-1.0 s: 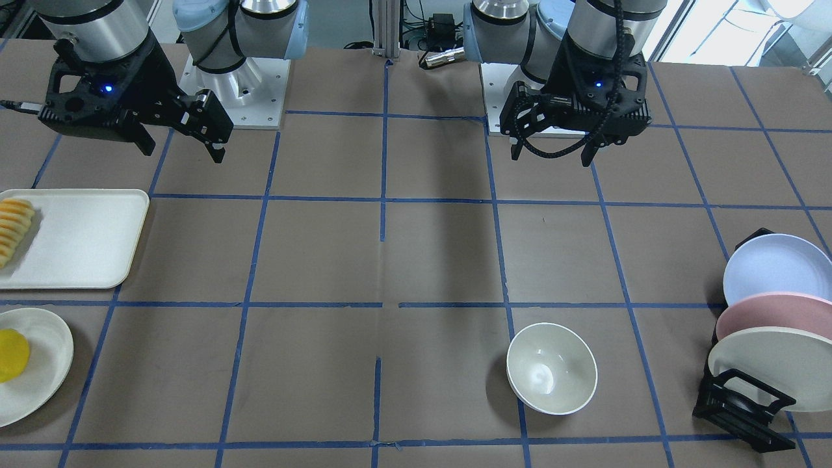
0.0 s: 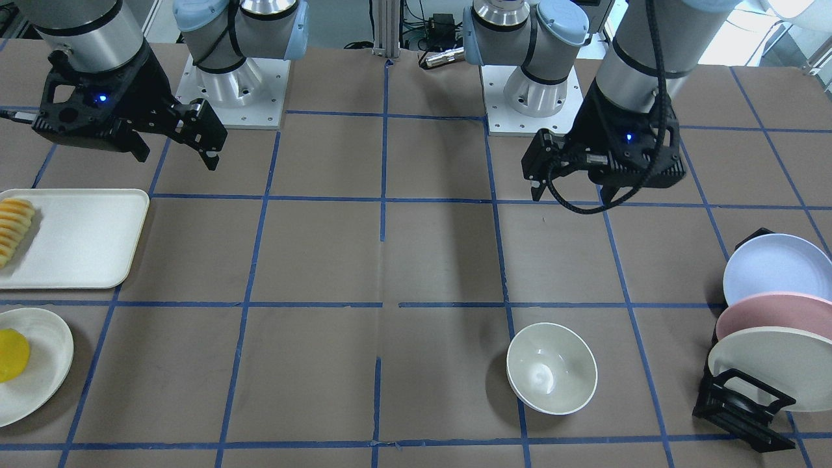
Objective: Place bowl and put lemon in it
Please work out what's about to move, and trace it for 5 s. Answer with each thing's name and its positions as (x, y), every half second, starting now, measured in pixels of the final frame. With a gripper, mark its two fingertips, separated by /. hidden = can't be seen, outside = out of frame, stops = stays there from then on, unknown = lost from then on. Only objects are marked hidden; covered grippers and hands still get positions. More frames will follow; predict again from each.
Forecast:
white bowl: (551, 369) (551, 369) (551, 369) (551, 368) (551, 367) (546, 356) (538, 340) (500, 326) (448, 313) (395, 301) (380, 296)
robot's left gripper: (598, 199)/(536, 196) (615, 291)/(557, 287) (616, 334)/(565, 332) (609, 361)/(566, 360) (588, 360)/(576, 360) (584, 358)/(584, 358) (579, 342)/(579, 342) (533, 322)/(533, 322) (427, 295)/(427, 295) (412, 293)/(412, 293) (422, 291)/(422, 291)
robot's right gripper: (211, 164)/(147, 156) (135, 199)/(74, 188) (58, 246)/outside (16, 289)/outside (11, 316)/outside (14, 336)/outside (22, 339)/outside (21, 339)/outside outside outside (58, 304)/(12, 302)

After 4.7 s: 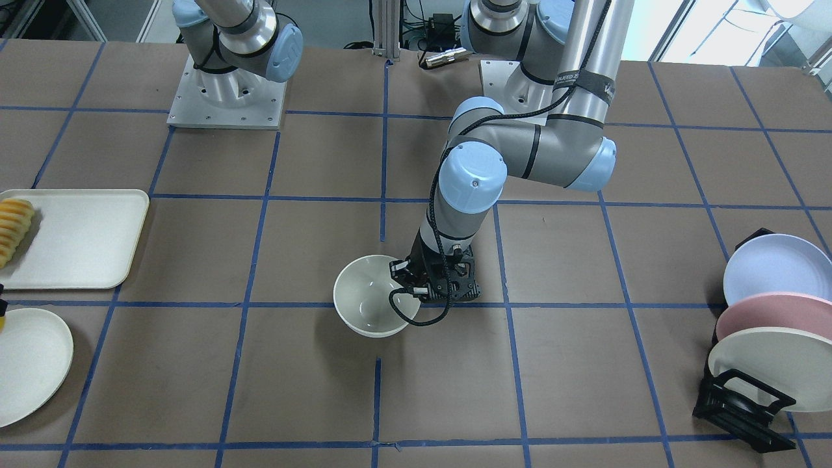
yellow lemon: hidden hidden (196, 307) (277, 292) (348, 281) (365, 290) (381, 299) stops
robot's left gripper: (416, 293)/(416, 293) (423, 291)/(422, 291) (476, 278)/(431, 283) (561, 222)/(501, 212) (587, 173)/(523, 166) (575, 161)/(514, 160) (565, 168)/(502, 166) (565, 170)/(501, 168) (569, 176)/(505, 173) stops
robot's right gripper: outside (100, 304)/(55, 302) (225, 290)/(181, 286) (328, 265)/(289, 261) (378, 270)/(342, 269) (394, 281)/(360, 280) (401, 283)/(368, 283) (401, 285)/(367, 285) (404, 282)/(354, 282) (329, 262)/(271, 253) (234, 206)/(174, 191)

